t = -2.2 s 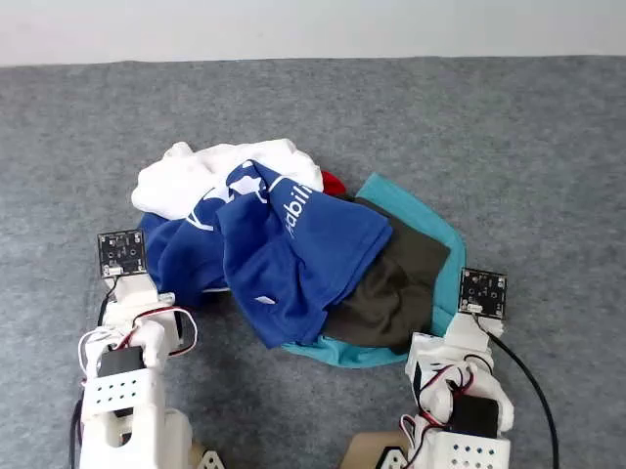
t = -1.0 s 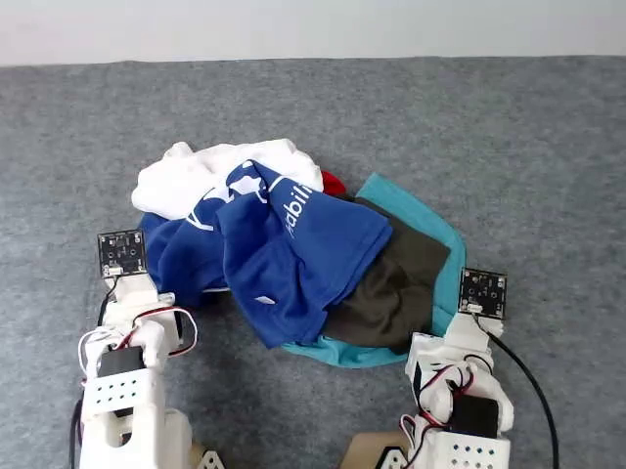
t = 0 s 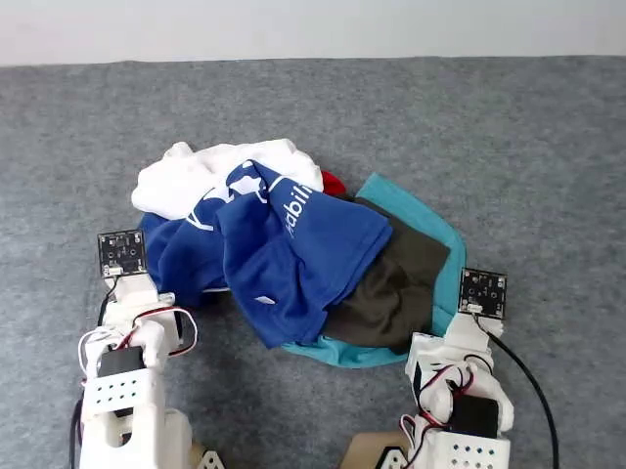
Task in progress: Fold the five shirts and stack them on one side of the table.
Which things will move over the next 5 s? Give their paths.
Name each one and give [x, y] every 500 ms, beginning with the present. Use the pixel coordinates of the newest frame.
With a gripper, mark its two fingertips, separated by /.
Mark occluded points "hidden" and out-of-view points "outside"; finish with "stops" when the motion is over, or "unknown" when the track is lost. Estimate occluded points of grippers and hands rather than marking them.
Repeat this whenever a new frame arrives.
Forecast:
blue shirt with white print: [266, 248] [266, 248] [266, 248] [266, 248] [266, 248] [261, 249] [234, 225] [129, 170] [78, 184] [28, 198] [21, 219]
white shirt: [225, 191] [225, 191] [225, 191] [225, 191] [225, 191] [223, 191] [213, 177] [140, 134] hidden hidden hidden
red shirt: [293, 199] [293, 199] [293, 199] [293, 199] [293, 199] [293, 199] [291, 192] [268, 173] [249, 182] [231, 191] [227, 192]
dark olive shirt: [348, 271] [348, 271] [348, 271] [348, 271] [348, 271] [347, 271] [332, 264] [282, 236] [244, 251] [206, 266] [199, 269]
left gripper: [140, 294]/[150, 293] [130, 274]/[142, 275] [121, 254]/[134, 256] [130, 213]/[151, 221] [178, 203]/[214, 222] [214, 212]/[243, 229] [191, 197]/[199, 202] [65, 163]/[74, 165] outside outside outside

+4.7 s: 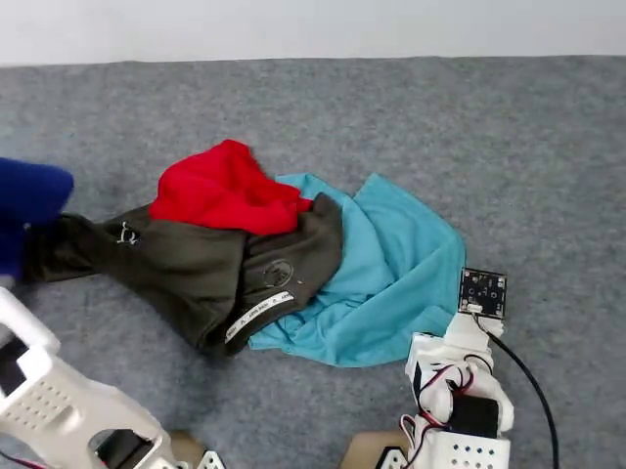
blue shirt with white print: [21, 207] [21, 228] [22, 238] [22, 238] [22, 238] [22, 238] [22, 238] [22, 238] [22, 238] [22, 238] hidden
red shirt: [227, 192] [227, 192] [227, 192] [227, 194] [226, 186] [177, 178] [96, 174] [16, 171] [23, 181] hidden hidden
dark olive shirt: [199, 269] [199, 269] [199, 269] [200, 269] [202, 260] [166, 257] [106, 261] [45, 266] [52, 269] [59, 250] [59, 250]
left gripper: outside outside [139, 170]/[179, 197] [215, 195]/[238, 232] [220, 200]/[230, 220] outside outside outside outside outside [35, 284]/[69, 279]

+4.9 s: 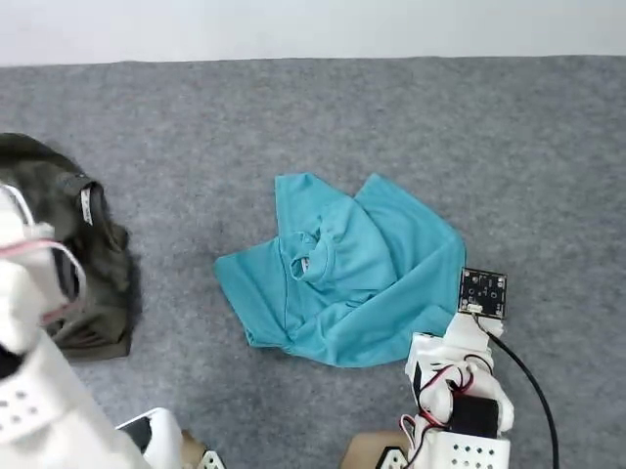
turquoise shirt: [346, 274] [346, 274] [346, 274] [346, 274] [346, 274] [345, 274] [343, 274] [340, 274] [339, 275] [339, 275] [314, 270]
left gripper: [24, 285]/[59, 279] [78, 277]/[110, 278] [131, 270]/[160, 277] [184, 262]/[211, 276] [257, 260]/[284, 280] [243, 251]/[269, 270] [169, 237]/[196, 251] [96, 223]/[123, 231] [150, 235]/[181, 251] [205, 260]/[234, 280] [167, 234]/[180, 242]
right gripper: [460, 330]/[450, 328] [462, 319]/[451, 318] [464, 307]/[453, 307] [467, 296]/[454, 296] [463, 300]/[450, 303] [467, 301]/[454, 305] [475, 300]/[462, 304] [483, 299]/[470, 302] stops

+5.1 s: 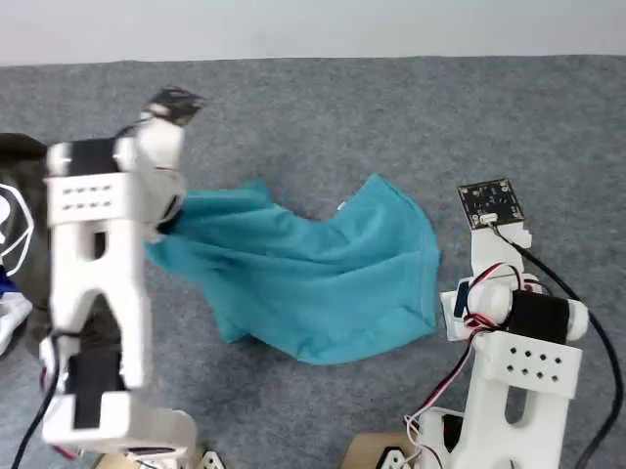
turquoise shirt: [308, 269] [280, 279] [276, 281] stops
left gripper: [156, 227]/[165, 232] [118, 317]/[128, 322] [99, 270]/[130, 287] [168, 202]/[195, 218] [181, 202]/[205, 216] [195, 204]/[212, 215] [192, 197]/[202, 204] [162, 174]/[173, 178] [146, 184]/[165, 190] [180, 206]/[206, 216] [191, 209]/[206, 216]
right gripper: [487, 298]/[474, 301] [488, 294]/[475, 297] [483, 290]/[471, 293] [483, 290]/[471, 293] [480, 298]/[467, 300] [478, 303]/[465, 306] [479, 298]/[466, 300] [483, 282]/[471, 285] [462, 244]/[448, 249] [454, 239]/[440, 245] [462, 245]/[448, 250]

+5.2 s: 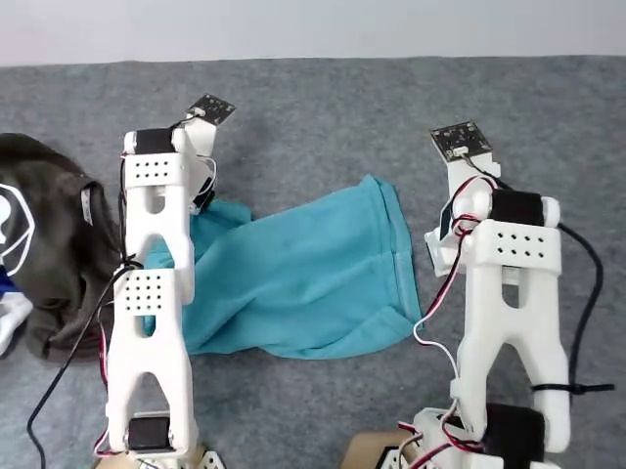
left gripper: [193, 209]/[201, 214] [178, 182]/[187, 186] [170, 213]/[179, 217] [167, 220]/[176, 224] [164, 227]/[173, 231] [165, 229]/[173, 233] [168, 229]/[177, 233] stops
right gripper: [467, 247]/[452, 252] [468, 236]/[454, 241] [427, 203]/[409, 212] [408, 204]/[390, 213] [388, 205]/[372, 215] [405, 222]/[397, 227] [417, 221]/[408, 226] [400, 212]/[390, 217] [394, 211]/[384, 216] [388, 209]/[379, 214] [386, 196]/[377, 201]

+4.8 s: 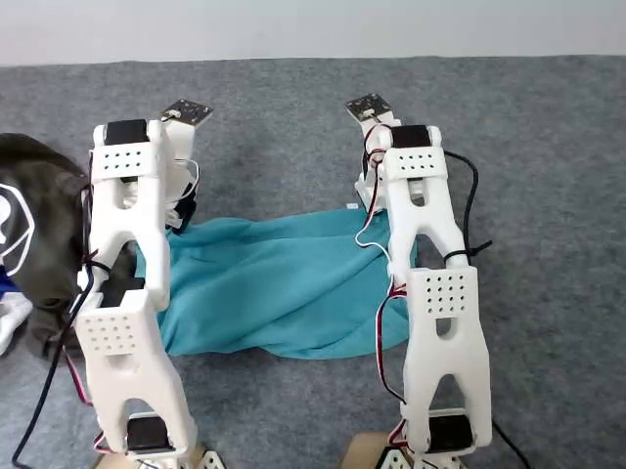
turquoise shirt: [277, 285] [278, 279] [277, 285] [277, 309] stops
left gripper: [171, 229]/[180, 233] [168, 224]/[177, 228] [168, 236]/[177, 240] [179, 298]/[189, 304] [166, 288]/[181, 298] [153, 278]/[172, 293] [142, 276]/[166, 293] [142, 292]/[164, 308] [141, 281]/[161, 293] [162, 320]/[181, 333] [171, 335]/[194, 352]
right gripper: [384, 208]/[376, 213] [390, 185]/[381, 190] [403, 211]/[394, 216] [411, 284]/[402, 289] [413, 287]/[404, 292] [415, 290]/[406, 295] [418, 290]/[408, 296] [422, 283]/[406, 293] stops

